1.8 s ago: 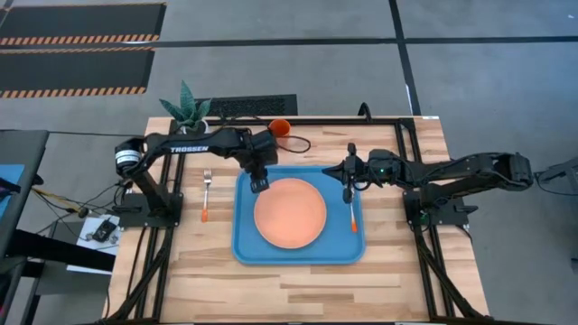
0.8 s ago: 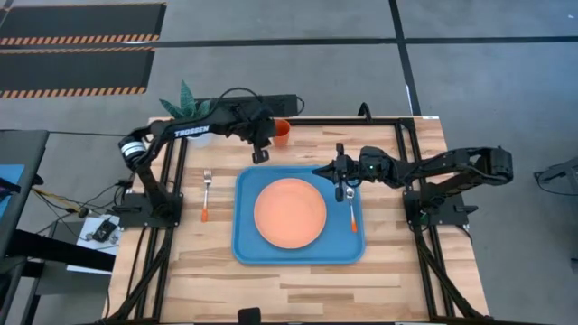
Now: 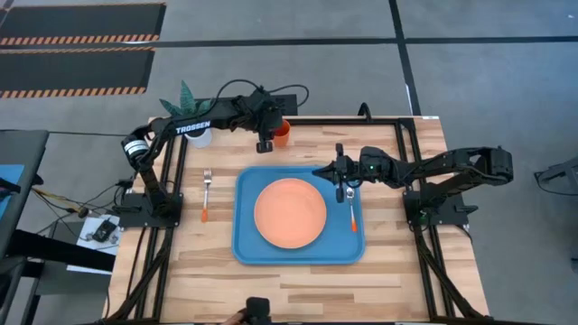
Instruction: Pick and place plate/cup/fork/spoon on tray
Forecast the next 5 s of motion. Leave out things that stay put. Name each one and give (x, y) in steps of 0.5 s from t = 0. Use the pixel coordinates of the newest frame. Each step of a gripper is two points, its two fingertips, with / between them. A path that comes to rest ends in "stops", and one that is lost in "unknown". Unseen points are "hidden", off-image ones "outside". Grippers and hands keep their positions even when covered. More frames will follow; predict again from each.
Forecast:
orange cup: (280, 133) (279, 133) (276, 133) (265, 142) (248, 166) (248, 173) stops
robot's left gripper: (276, 126)/(276, 133) (278, 129)/(278, 136) (275, 136)/(275, 138) (264, 148)/(264, 148) (247, 172)/(247, 172) (251, 176)/(251, 176) (253, 177)/(253, 177) (252, 179)/(252, 179) stops

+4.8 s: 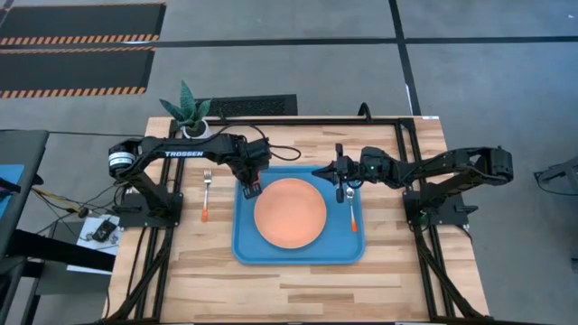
robot's left gripper: (254, 180)/(254, 181) (251, 177)/(253, 182) (250, 169)/(252, 174) (240, 186)/(241, 187) (233, 187)/(233, 187) (230, 187)/(230, 187) (215, 187)/(215, 187) (201, 186)/(201, 186) (201, 185)/(206, 187) (203, 191)/(208, 193) (204, 191)/(207, 192)

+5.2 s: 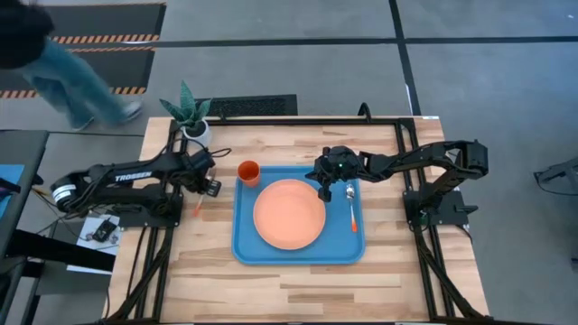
fork with orange handle: (204, 192) (204, 172) (207, 151) (223, 137) (238, 136) (242, 137) (247, 137) (250, 138) (250, 139) (275, 135) (317, 168)
robot's left gripper: (207, 189)/(207, 190) (206, 171)/(206, 171) (208, 148)/(208, 148) (224, 135)/(224, 135) (242, 137)/(242, 137) (243, 137)/(243, 137) (250, 138)/(250, 138) (252, 139)/(252, 140) (253, 142)/(254, 144) (242, 143)/(245, 147) (226, 147)/(226, 147)
robot's right gripper: (305, 177)/(305, 177) (305, 177)/(305, 177) (299, 174)/(299, 174) (280, 169)/(281, 164) (255, 159)/(259, 150) (251, 153)/(255, 145) (251, 153)/(255, 146) (253, 151)/(254, 148) (254, 150)/(254, 149) (273, 134)/(273, 134) (316, 174)/(316, 174)

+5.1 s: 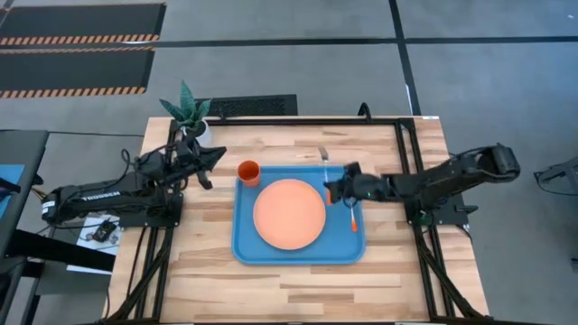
fork with orange handle: (326, 176) (340, 204) (339, 212) (340, 212) (340, 212) (340, 213) (339, 212) stops
robot's right gripper: (322, 183)/(322, 183) (336, 211)/(336, 211) (335, 219)/(335, 219) (336, 221)/(338, 221) (336, 221)/(338, 222) (334, 221)/(339, 223) (331, 219)/(336, 221) (332, 218)/(339, 218) (335, 205)/(340, 204) stops

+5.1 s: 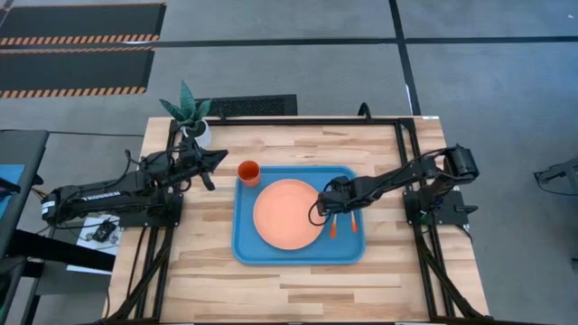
robot's right gripper: (335, 206)/(339, 205) (335, 208)/(339, 207) (336, 205)/(340, 204) (336, 203)/(340, 202) (336, 203)/(340, 202) (336, 203)/(340, 202) (334, 204)/(341, 203) (334, 204)/(345, 201) (335, 203)/(345, 199) (336, 198)/(345, 193) (335, 176)/(335, 175)

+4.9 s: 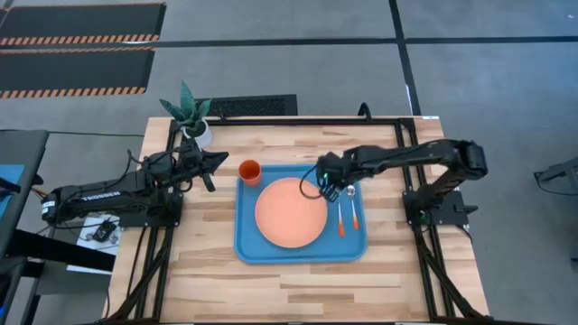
robot's left gripper: (228, 153)/(228, 153) (228, 153)/(228, 153) (227, 152)/(227, 152) (227, 152)/(227, 152) (228, 154)/(228, 154) (229, 163)/(229, 163) (230, 167)/(230, 167) (229, 167)/(229, 167) (229, 166)/(229, 166) (228, 169)/(228, 169) (223, 167)/(223, 167)
robot's right gripper: (335, 182)/(337, 180) (327, 166)/(327, 166) (336, 159)/(336, 158) (336, 162)/(336, 161) (335, 154)/(336, 154) (325, 159)/(325, 159) (340, 173)/(340, 173) (353, 175)/(353, 175) (358, 169)/(358, 168) (361, 172)/(361, 171) (367, 161)/(367, 161)

